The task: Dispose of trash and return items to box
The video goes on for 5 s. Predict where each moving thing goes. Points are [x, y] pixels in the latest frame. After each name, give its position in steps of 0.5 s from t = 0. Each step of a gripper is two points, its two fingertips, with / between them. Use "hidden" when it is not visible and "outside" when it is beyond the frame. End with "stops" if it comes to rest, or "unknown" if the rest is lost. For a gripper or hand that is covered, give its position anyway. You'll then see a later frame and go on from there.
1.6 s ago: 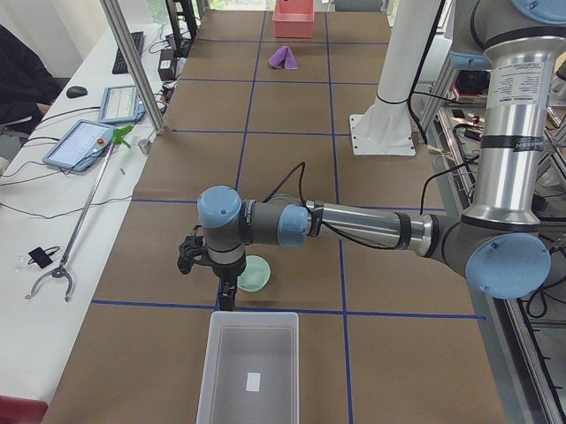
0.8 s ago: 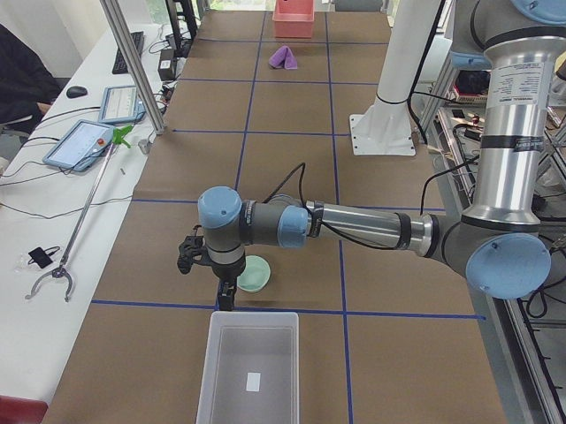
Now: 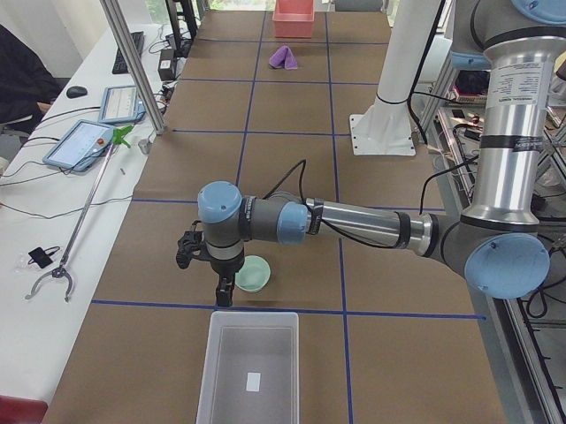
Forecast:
yellow cup: hidden hidden hidden [296, 223] [296, 223] [296, 223] [296, 223] [296, 223] [295, 223] [289, 223] [282, 224]
robot's left gripper: [228, 305]/[235, 275] [223, 294]/[231, 265] [221, 279]/[228, 249] [247, 256]/[244, 228] [279, 240]/[274, 215] [301, 233]/[295, 210] [304, 235]/[298, 215] [302, 237]/[297, 220] [301, 231]/[300, 228] [304, 217]/[304, 216] [288, 227]/[288, 226]
robot's right gripper: [286, 5]/outside [284, 2]/outside [283, 1]/outside [283, 2]/outside [283, 3]/outside [283, 7]/[283, 2] [284, 14]/[283, 9] [285, 17]/[283, 12] [285, 19]/[283, 14] [286, 25]/[284, 20] [282, 37]/[281, 31]

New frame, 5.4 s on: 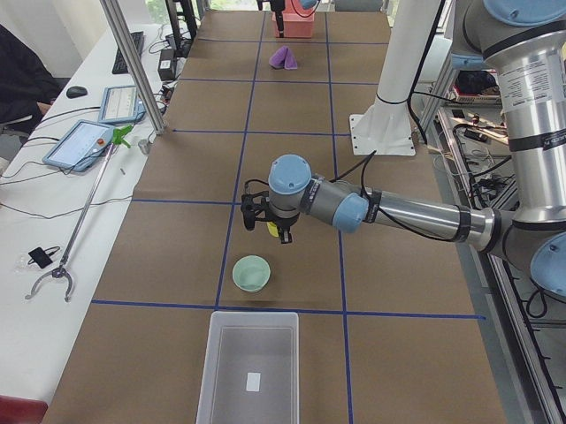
yellow cup: [277, 224] [258, 262] [240, 301] [222, 338] hidden hidden hidden hidden [262, 356] stops
purple cloth: [283, 58] [283, 58] [283, 58] [283, 58] [280, 48] [278, 37] [276, 27] [275, 19] [274, 10] [276, 4] hidden
robot's left gripper: [264, 242]/[264, 241] [232, 277]/[232, 276] [214, 325]/[214, 324] [216, 354]/[216, 352] [227, 378]/[227, 377] [247, 380]/[248, 379] [264, 371]/[264, 370] [266, 366]/[266, 365] [252, 368]/[253, 347] [233, 350]/[237, 316] [208, 296]/[211, 263]
robot's right gripper: [281, 48]/[279, 40] [282, 54]/[281, 45] [285, 57]/[283, 49] [284, 53]/[283, 52] [279, 37]/[279, 37] [279, 25]/[279, 25] [278, 18]/[278, 17] [277, 11]/[277, 11] outside outside outside

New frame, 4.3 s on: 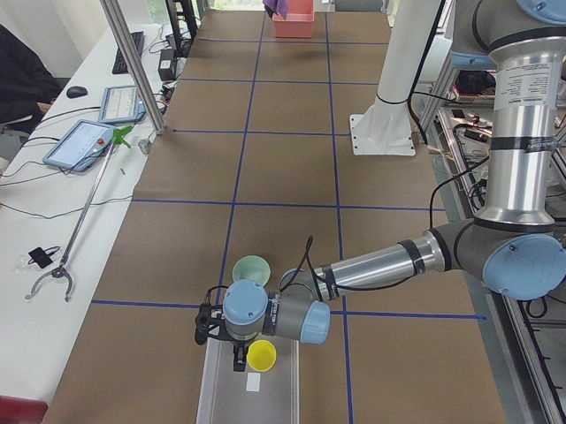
purple cloth: [276, 4] hidden hidden hidden hidden [300, 3] [300, 3] [300, 3] [300, 4] [297, 14] [297, 14]
robot's left gripper: [239, 361]/[243, 327] [214, 309]/[218, 276] [204, 285]/[206, 254] [208, 292]/[208, 263] [217, 288]/[217, 260] [232, 300]/[233, 273] [235, 306]/[237, 279] [242, 306]/[243, 280] [248, 299]/[248, 283] [250, 288]/[250, 287] [254, 276]/[254, 275]

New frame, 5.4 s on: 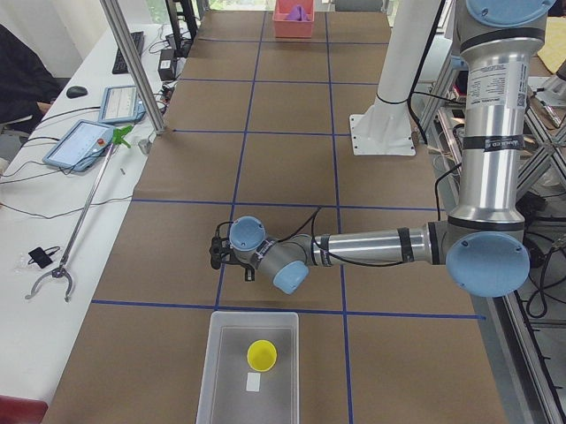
pale green bowl: hidden hidden hidden hidden [232, 375] [235, 391] [232, 398] [228, 402] [224, 407] [226, 397] hidden
robot's left gripper: [250, 268]/[250, 267] [238, 283]/[238, 282] [236, 336]/[236, 335] [235, 391]/[235, 389] [234, 410]/[234, 409] outside outside outside outside outside outside/[237, 416]
robot's right gripper: outside outside [282, 7]/[281, 2] [281, 13]/[280, 7] stops

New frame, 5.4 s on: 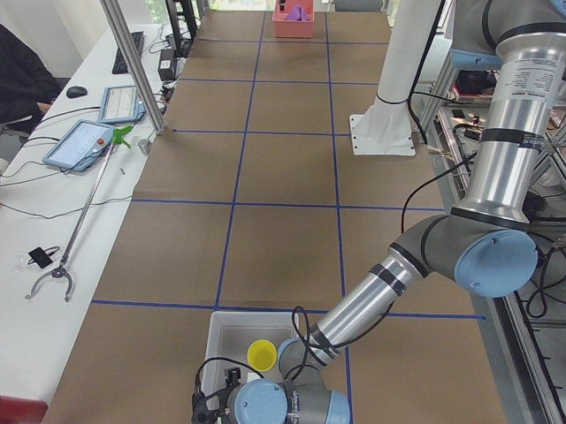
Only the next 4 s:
robot's left gripper: outside/[230, 388] [208, 392]/[209, 353] [183, 340]/[189, 303] [201, 299]/[209, 266] [233, 312]/[245, 280] [238, 314]/[250, 282] stops

